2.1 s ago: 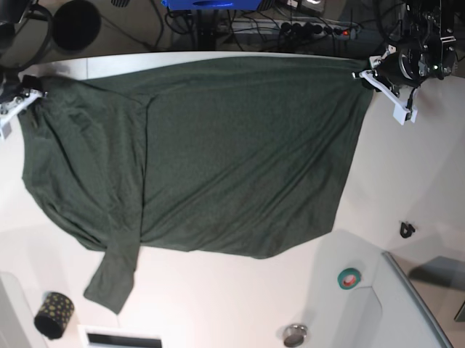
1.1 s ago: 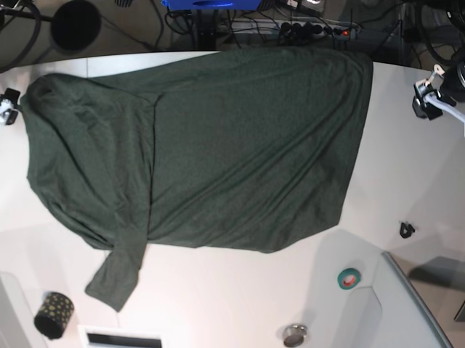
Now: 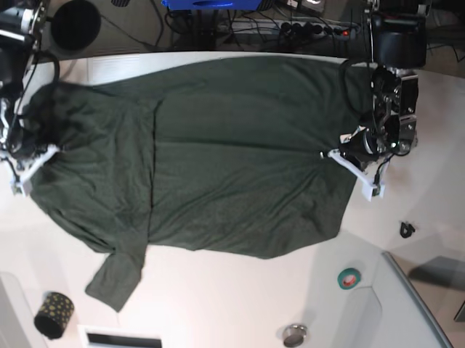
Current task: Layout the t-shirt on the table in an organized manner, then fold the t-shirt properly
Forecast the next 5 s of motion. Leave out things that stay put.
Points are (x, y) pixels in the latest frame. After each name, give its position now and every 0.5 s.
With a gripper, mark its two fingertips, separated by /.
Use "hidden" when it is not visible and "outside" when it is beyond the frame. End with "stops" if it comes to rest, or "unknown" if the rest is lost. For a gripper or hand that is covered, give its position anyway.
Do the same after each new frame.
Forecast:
dark green t-shirt: (200, 159) (197, 170) (193, 181) (193, 183) (193, 183) (193, 183) (192, 183) (192, 183) stops
robot's left gripper: (340, 153)/(340, 153) (332, 189)/(332, 189) (370, 192)/(370, 192) (355, 118)/(355, 118) (380, 129)/(379, 129) (393, 127)/(393, 127) (392, 123)/(392, 123) (390, 117)/(390, 117) (400, 120)/(399, 120) (400, 126)/(400, 126) (372, 126)/(372, 126)
robot's right gripper: (56, 158)/(55, 158) (53, 185)/(52, 185) (43, 179)/(43, 179) (56, 147)/(56, 147) (88, 159)/(68, 164) (89, 154)/(74, 158) (82, 149)/(81, 149) (74, 144)/(74, 145) (72, 121)/(72, 121) (77, 100)/(77, 100) (63, 137)/(59, 137)

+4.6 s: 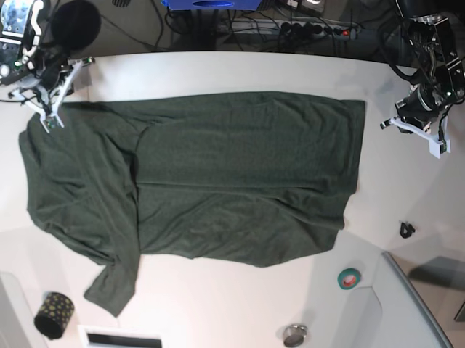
dark green t-shirt: (189, 181) (189, 181) (190, 178) (191, 173) stops
robot's left gripper: (400, 127)/(400, 127) (369, 130)/(368, 130) (369, 128)/(368, 128) (370, 113)/(370, 113) (406, 120)/(406, 120) (425, 99)/(425, 99) (414, 71)/(414, 71) (390, 66)/(370, 70) (385, 73)/(366, 80) (369, 87)/(353, 95) (361, 91)/(346, 99)
robot's right gripper: (77, 95)/(76, 95) (67, 139)/(66, 139) (62, 117)/(62, 117) (52, 122)/(51, 122) (107, 118)/(103, 119) (155, 109)/(142, 117) (110, 121)/(96, 124) (69, 122)/(40, 121) (68, 114)/(40, 112) (68, 114)/(39, 112) (40, 118)/(14, 113)

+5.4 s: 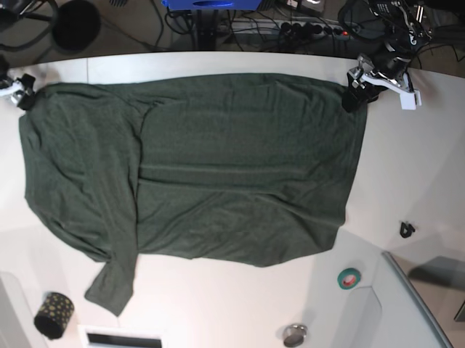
dark green t-shirt: (193, 171) (193, 171) (193, 171) (193, 171) (195, 164) (196, 157) (195, 161) (193, 165) (192, 168) (190, 172) (188, 176)
robot's left gripper: (359, 93)/(344, 102) (350, 97)/(343, 102) (347, 96)/(347, 97) (349, 96)/(348, 96) (364, 74)/(363, 74) (367, 74)/(366, 74) (363, 88)/(362, 88) (368, 104)/(367, 104) (372, 116)/(371, 117) (350, 142)/(349, 142) (351, 145)/(350, 145)
robot's right gripper: (31, 113)/(10, 102) (32, 114)/(15, 99) (35, 114)/(18, 99) (47, 120)/(36, 112) (32, 109)/(31, 108) (32, 97)/(31, 97) (27, 107)/(26, 107) (26, 108)/(26, 107) (32, 130)/(32, 129) (43, 138)/(41, 136) (33, 161)/(16, 144)

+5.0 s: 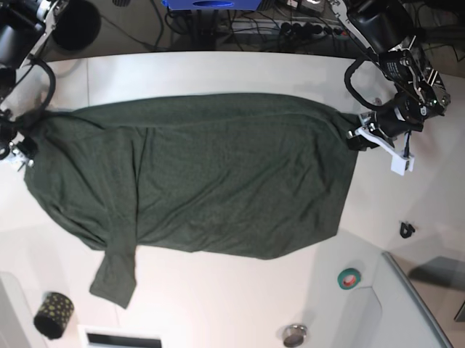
robot's left gripper: (351, 145)/(350, 145) (352, 146)/(351, 147) (353, 145)/(353, 145) (354, 146)/(353, 146) (354, 147)/(353, 147) (353, 151)/(352, 152) (356, 154)/(355, 154) (354, 153)/(354, 154) (364, 167)/(349, 177) (390, 190)/(379, 203) (445, 104)/(425, 108)
robot's right gripper: (33, 161)/(16, 144) (40, 116)/(40, 116) (58, 113)/(58, 113) (54, 144)/(53, 143) (35, 162)/(35, 162) (54, 137)/(54, 137) (155, 78)/(154, 78) (182, 81)/(182, 81) (186, 79)/(186, 80) (188, 89)/(187, 90) (223, 74)/(215, 94)

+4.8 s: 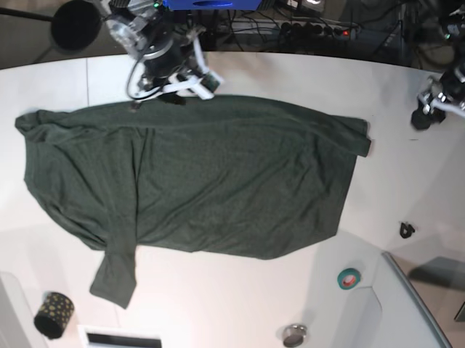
robot's left gripper: (431, 118)/(416, 128) (437, 87)/(417, 90) (398, 70)/(378, 75) (392, 91)/(372, 96) (381, 101)/(361, 107) (376, 115)/(357, 123) (369, 123)/(352, 132) (367, 122)/(353, 129) (359, 123)/(352, 127) (353, 127)/(352, 127) (354, 125)/(354, 126)
robot's right gripper: (204, 89)/(194, 101) (232, 59)/(225, 82) (211, 101)/(189, 118) (130, 130)/(104, 138) (67, 127)/(46, 123) (57, 123)/(37, 118) (57, 123)/(37, 118) (57, 122)/(37, 117) (57, 122)/(37, 117) (17, 122)/(3, 111) (45, 120)/(32, 110)

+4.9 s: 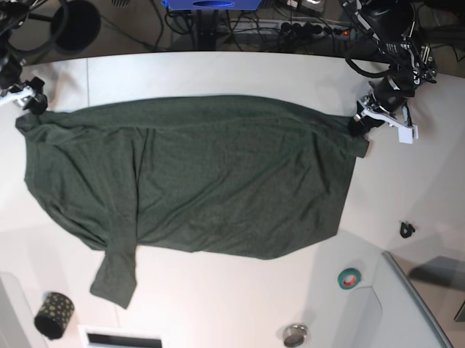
dark green t-shirt: (188, 176) (189, 176) (189, 176) (189, 176) (189, 176) (197, 174) (202, 169) (200, 162) (199, 156) stops
robot's left gripper: (353, 126)/(353, 126) (358, 124)/(357, 125) (357, 125)/(357, 125) (357, 125)/(357, 125) (357, 125)/(356, 125) (361, 120)/(360, 120) (378, 139)/(377, 139) (373, 109)/(372, 110) (372, 101)/(372, 101) stops
robot's right gripper: (43, 118)/(30, 108) (49, 120)/(41, 105) (47, 131)/(41, 115) (43, 130)/(38, 117) (42, 139)/(38, 126) (35, 147)/(35, 146) (29, 168)/(29, 167) (29, 140)/(28, 138) (38, 115)/(36, 107) (41, 106)/(36, 87) (55, 112)/(50, 93)

